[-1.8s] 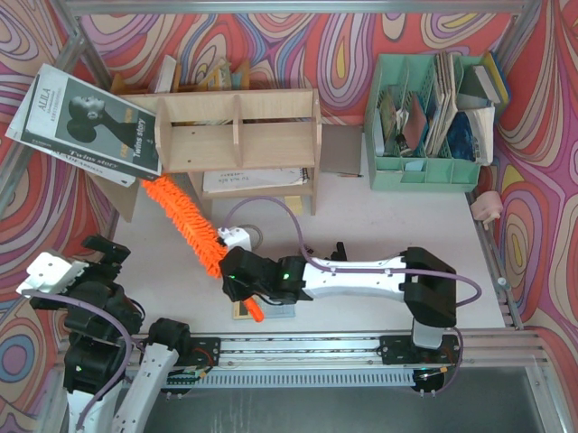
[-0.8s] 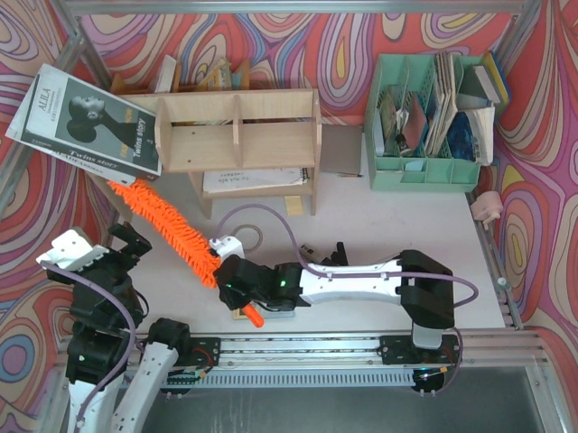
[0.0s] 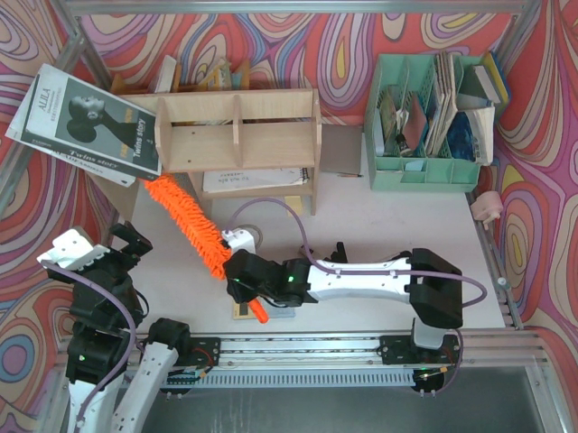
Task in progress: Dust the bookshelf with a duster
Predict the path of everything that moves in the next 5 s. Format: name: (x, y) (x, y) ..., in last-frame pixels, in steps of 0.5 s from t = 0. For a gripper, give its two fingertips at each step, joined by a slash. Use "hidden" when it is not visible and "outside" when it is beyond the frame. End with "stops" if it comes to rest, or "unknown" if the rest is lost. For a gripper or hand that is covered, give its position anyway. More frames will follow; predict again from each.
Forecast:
orange fluffy duster: (205, 242) (212, 241) (213, 237) (213, 239) (215, 240) (218, 244) (196, 246) (174, 247) stops
robot's left gripper: (90, 245)/(126, 222) (90, 245)/(126, 222) (89, 246)/(125, 222) (89, 246)/(125, 222) (88, 247)/(124, 223) (88, 247)/(124, 223) (86, 248)/(121, 224) (68, 265)/(100, 235) stops
robot's right gripper: (229, 290)/(236, 285) (234, 288)/(241, 283) (232, 284)/(240, 281) (235, 292)/(242, 289) (232, 288)/(240, 284) (243, 295)/(251, 292) (235, 294)/(242, 290) (203, 297)/(210, 292) (216, 299)/(223, 295) (210, 299)/(217, 295) (214, 307)/(221, 302)

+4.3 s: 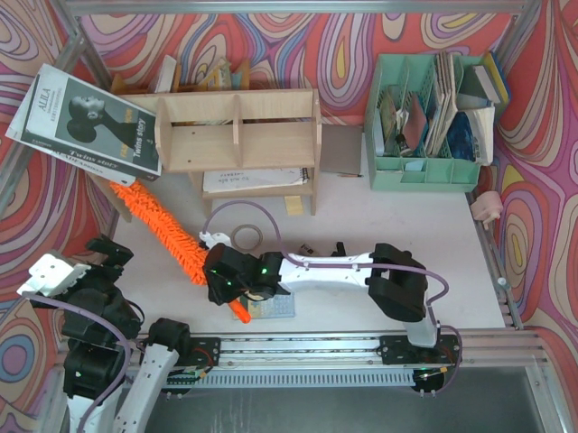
orange fluffy duster: (179, 245) (177, 244) (176, 242) (176, 243) (178, 242) (181, 241) (180, 239) (183, 248) (194, 247) (199, 243) (199, 250)
robot's right gripper: (210, 298)/(217, 294) (214, 307)/(221, 303) (213, 292)/(219, 287) (208, 295)/(215, 291) (199, 277)/(206, 273) (205, 286)/(212, 282) (200, 278)/(207, 275) (222, 303)/(228, 298) (223, 293)/(230, 289) (193, 293)/(203, 291) (195, 303)/(204, 303)

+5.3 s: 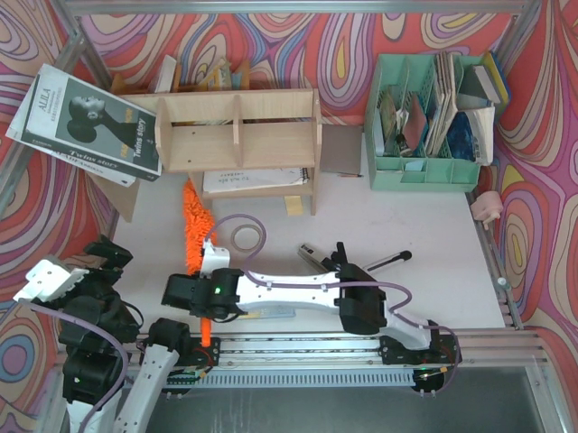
orange fluffy duster: (200, 255) (195, 253) (195, 250) (209, 249) (225, 255) (253, 253) (269, 246) (260, 239) (273, 238) (286, 237) (294, 237)
robot's left gripper: (67, 266)/(99, 235) (67, 266)/(98, 235) (67, 266)/(99, 235) (67, 266)/(99, 235) (67, 266)/(99, 235) (68, 264)/(101, 234) (70, 262)/(103, 232) (85, 248)/(121, 222) (96, 242)/(132, 219) stops
robot's right gripper: (199, 305)/(208, 306) (195, 304)/(205, 303) (197, 300)/(206, 299) (224, 300)/(233, 296) (272, 307)/(278, 299) (310, 310)/(316, 303) (313, 298)/(320, 292) (290, 291)/(297, 286) (308, 285)/(316, 282) (287, 291)/(294, 287) (307, 283)/(315, 280)

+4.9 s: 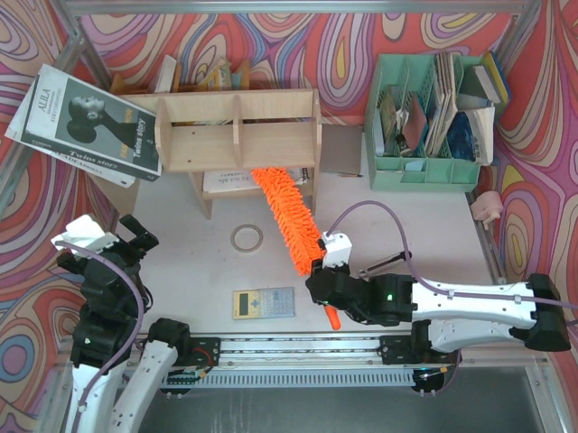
orange fluffy duster: (297, 235) (292, 240) (297, 238) (276, 238) (292, 238) (307, 238) (308, 238) (287, 239) (279, 239) (289, 236) (290, 240)
robot's left gripper: (97, 241)/(133, 219) (110, 239)/(144, 217) (117, 241)/(151, 221) stops
robot's right gripper: (307, 283)/(315, 280) (295, 285)/(303, 282) (311, 282)/(319, 279) (295, 283)/(302, 280) (324, 283)/(332, 282) (319, 289)/(327, 288) (316, 280)/(325, 279) (299, 290)/(307, 287) (303, 287)/(311, 284) (311, 283)/(319, 281) (302, 296)/(310, 293)

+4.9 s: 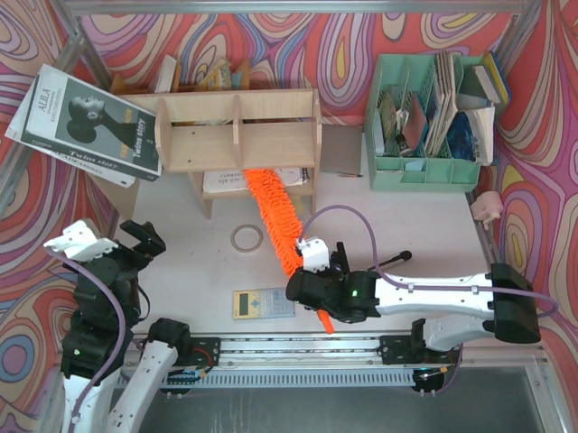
orange fluffy duster: (289, 240) (298, 237) (290, 229) (290, 228) (288, 227) (278, 231) (268, 235) (266, 240) (265, 241) stops
robot's right gripper: (304, 293)/(311, 290) (309, 285)/(317, 282) (305, 281)/(313, 278) (298, 286)/(305, 282) (305, 281)/(312, 277) (293, 294)/(300, 289) (291, 285)/(298, 280) (298, 294)/(304, 289) (296, 295)/(303, 289) (302, 301)/(308, 296) (298, 288)/(305, 283)

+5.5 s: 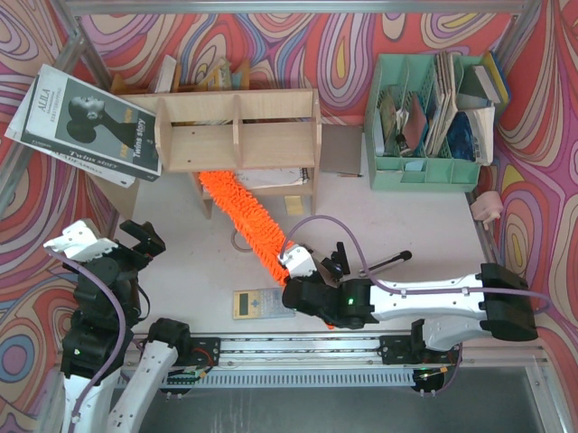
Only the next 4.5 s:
orange fluffy duster: (265, 240) (295, 235) (313, 234) (296, 235) (266, 234) (258, 235) (265, 241) (275, 253) (278, 271) (284, 268)
robot's right gripper: (297, 291)/(304, 286) (308, 276)/(316, 273) (327, 278)/(336, 277) (315, 281)/(323, 279) (282, 284)/(289, 280) (282, 284)/(289, 279) (291, 290)/(298, 285) (318, 309)/(324, 303) (317, 322)/(322, 316) (320, 316)/(326, 311)

